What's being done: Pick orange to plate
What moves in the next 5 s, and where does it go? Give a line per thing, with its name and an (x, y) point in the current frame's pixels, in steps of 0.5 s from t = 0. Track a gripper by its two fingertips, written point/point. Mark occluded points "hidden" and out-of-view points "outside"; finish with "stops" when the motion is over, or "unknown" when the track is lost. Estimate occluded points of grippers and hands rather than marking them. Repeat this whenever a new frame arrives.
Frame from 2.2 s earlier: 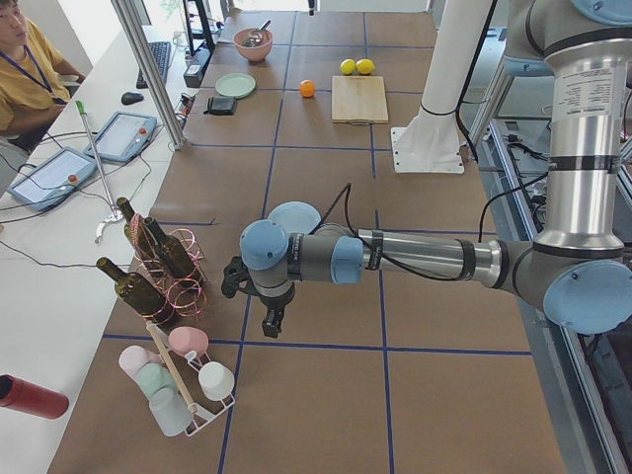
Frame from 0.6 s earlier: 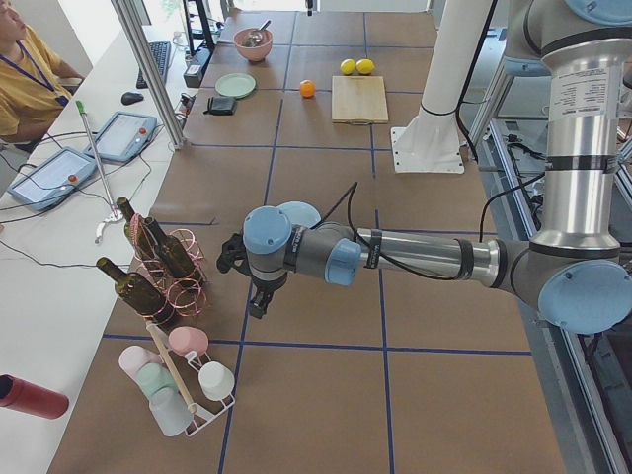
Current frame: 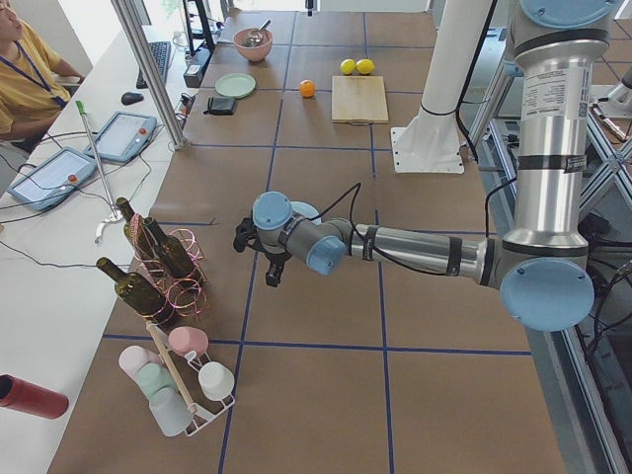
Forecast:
light blue plate: (294, 223) (294, 223) (294, 223) (294, 223) (294, 223) (294, 220) (298, 189) (303, 151) (306, 141) stops
robot's left gripper: (280, 276)/(288, 248) (282, 265)/(287, 241) (283, 259)/(288, 237) (285, 257)/(289, 239) (289, 254)/(292, 241) (291, 244)/(291, 242) (288, 189)/(288, 188) (304, 158)/(304, 157) (312, 159)/(312, 158) (313, 158)/(312, 155) (309, 154)/(308, 137)
robot's right gripper: (311, 14)/(308, 7) (310, 14)/(307, 7) (310, 15)/(307, 8) (311, 16)/(308, 9) (311, 17)/(308, 9) (311, 17)/(308, 10) (311, 17)/(307, 10) (311, 18)/(308, 12) (311, 19)/(308, 13) (310, 22)/(307, 16) (305, 46)/(305, 41)

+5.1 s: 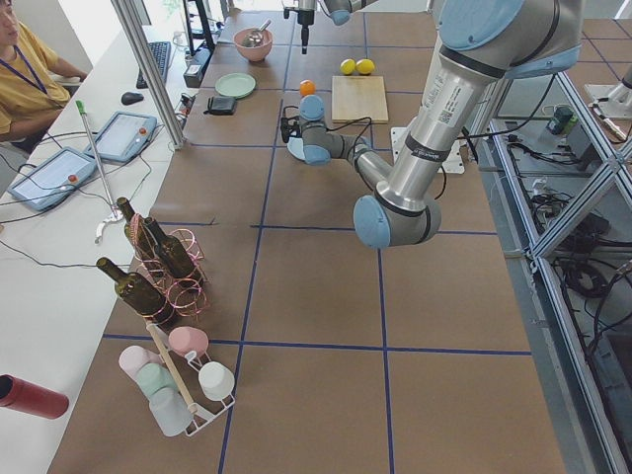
robot's right gripper: (305, 52)/(305, 47) (306, 76)/(306, 69) (310, 87)/(311, 79) (312, 93)/(313, 84) (310, 94)/(311, 83) (309, 95)/(310, 85) (307, 96)/(307, 88) (298, 98)/(299, 90) (310, 122)/(312, 115) (315, 140)/(317, 133) (311, 144)/(313, 136)

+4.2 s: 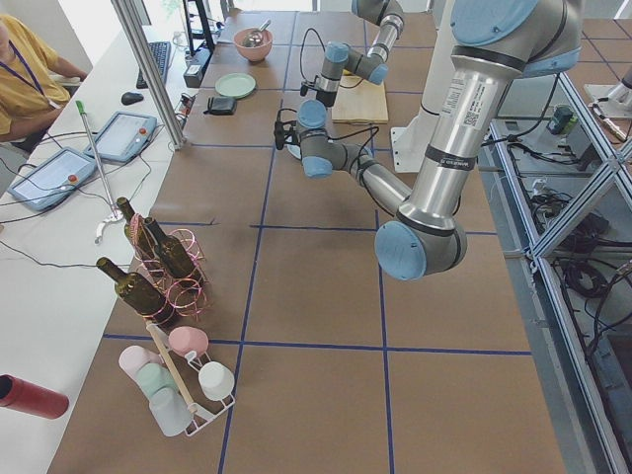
robot's left gripper: (304, 159)/(303, 140) (304, 163)/(303, 144) (304, 163)/(303, 144) (304, 163)/(303, 144) (304, 162)/(303, 142) (300, 174)/(301, 154) (282, 220)/(292, 201) (249, 276)/(266, 255) (239, 313)/(257, 287) (237, 313)/(253, 280) (261, 320)/(272, 285)
robot's right gripper: (316, 132)/(317, 125) (313, 144)/(315, 135) (310, 145)/(312, 136) (312, 147)/(314, 138) (310, 143)/(312, 132) (311, 107)/(313, 99) (305, 62)/(305, 55) (299, 28)/(296, 20) (305, 11)/(299, 3) stops

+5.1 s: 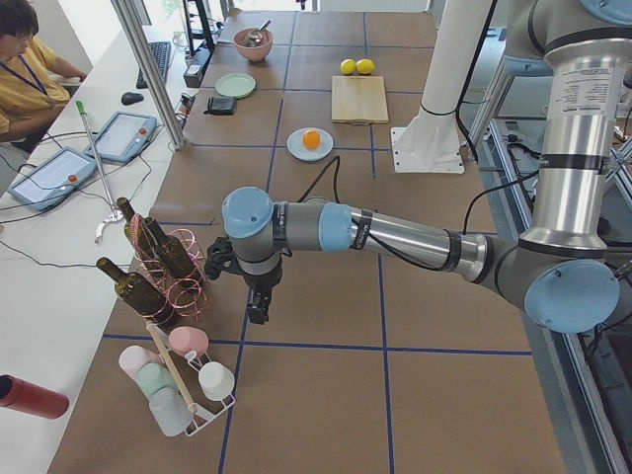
robot's left gripper: (263, 319)/(274, 285) (264, 309)/(276, 276) (262, 306)/(275, 272) (250, 295)/(265, 263) (252, 299)/(266, 266) (253, 306)/(267, 273) (244, 318)/(260, 286) stops

